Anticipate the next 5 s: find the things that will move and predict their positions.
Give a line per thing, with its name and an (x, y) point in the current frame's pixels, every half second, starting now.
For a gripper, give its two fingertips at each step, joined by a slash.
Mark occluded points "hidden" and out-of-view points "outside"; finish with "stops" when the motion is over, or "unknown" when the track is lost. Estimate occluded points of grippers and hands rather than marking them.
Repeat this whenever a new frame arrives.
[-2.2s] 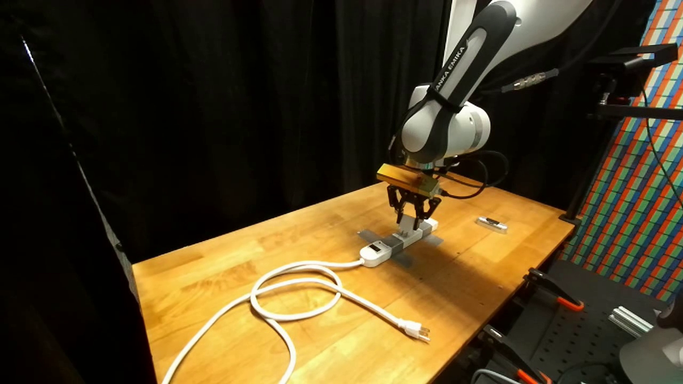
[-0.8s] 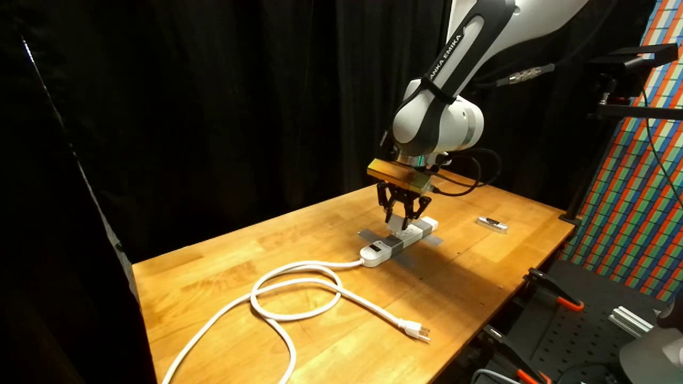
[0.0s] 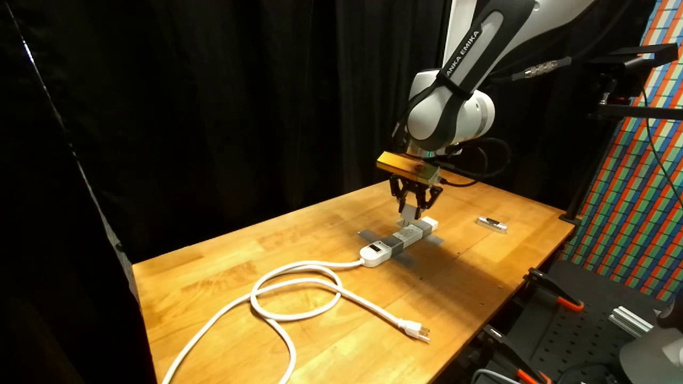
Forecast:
gripper: (417, 218)/(402, 212) (421, 232)/(406, 227) (411, 225)/(396, 220) (410, 223)/(395, 217) (413, 226)/(399, 220) stops

